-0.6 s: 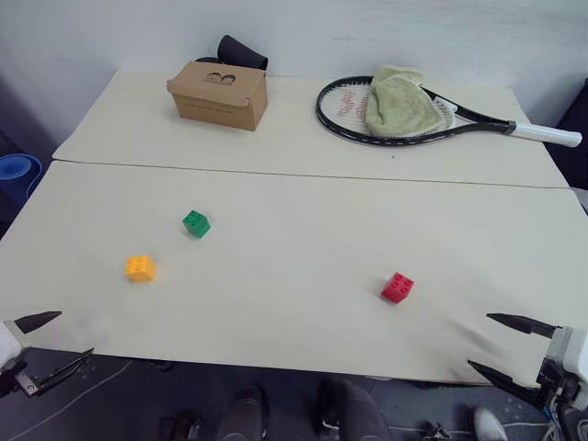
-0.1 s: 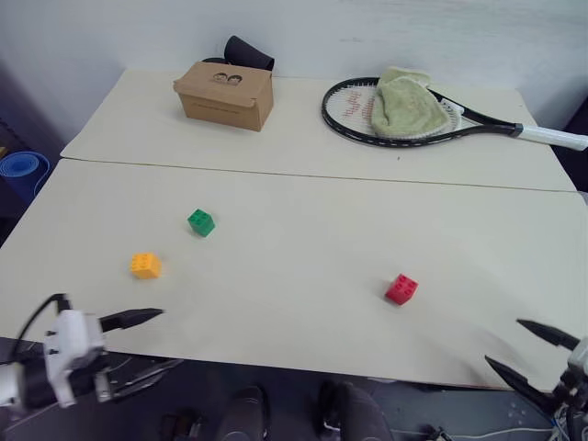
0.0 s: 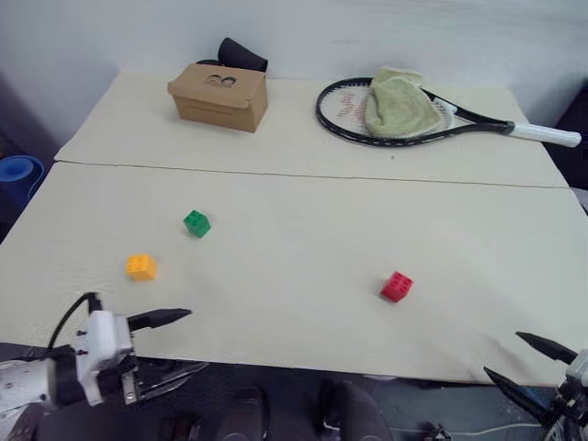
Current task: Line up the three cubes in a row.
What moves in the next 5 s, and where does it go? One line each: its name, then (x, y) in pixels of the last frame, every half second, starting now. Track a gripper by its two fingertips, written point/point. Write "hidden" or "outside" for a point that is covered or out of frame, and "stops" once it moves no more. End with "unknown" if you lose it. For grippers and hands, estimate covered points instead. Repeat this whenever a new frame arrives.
red cube: (396, 287) (389, 284) (382, 281) (361, 275) (352, 275) (343, 275) (336, 275) stops
green cube: (197, 223) (192, 224) (188, 226) (185, 227) (187, 226) (190, 225) (187, 226) (198, 237) (246, 259) (283, 276) (280, 271)
yellow cube: (141, 267) (137, 269) (134, 270) (130, 273) (132, 271) (135, 270) (131, 273) (125, 276) (129, 273) (132, 271) hidden
left gripper: (193, 311)/(210, 363) (202, 305)/(219, 354) (211, 298)/(228, 345) (185, 298)/(208, 339) (113, 307)/(149, 334) (41, 317)/(91, 328) (101, 244)/(141, 261) (186, 226)/(209, 244) (244, 248)/(254, 269) (286, 261)/(287, 287) (271, 233)/(271, 272)
right gripper: (515, 333)/(483, 367) (459, 306)/(435, 335) (403, 279)/(386, 303) (369, 260)/(357, 289) (375, 254)/(366, 289) (382, 247)/(374, 289) (388, 237)/(377, 283) (392, 243)/(379, 292) (400, 261)/(389, 311) (405, 275)/(395, 327) (402, 272)/(393, 324)

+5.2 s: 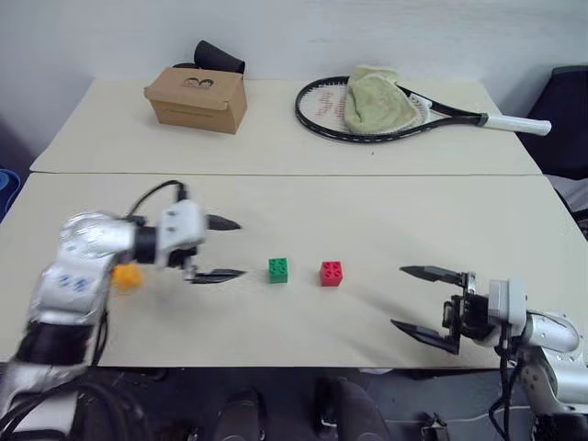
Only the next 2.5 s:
yellow cube: (127, 277) (131, 273) (129, 274) (125, 276) (169, 273) (223, 274)
left gripper: (242, 227)/(246, 272) (69, 301)/(91, 315) (46, 305)/(79, 301) (112, 269)/(145, 262) (166, 264)/(179, 271) (231, 262)/(230, 283)
right gripper: (399, 268)/(390, 320) (373, 249)/(368, 301) (362, 246)/(359, 298) (362, 253)/(358, 304) (371, 255)/(364, 306) (383, 257)/(372, 311)

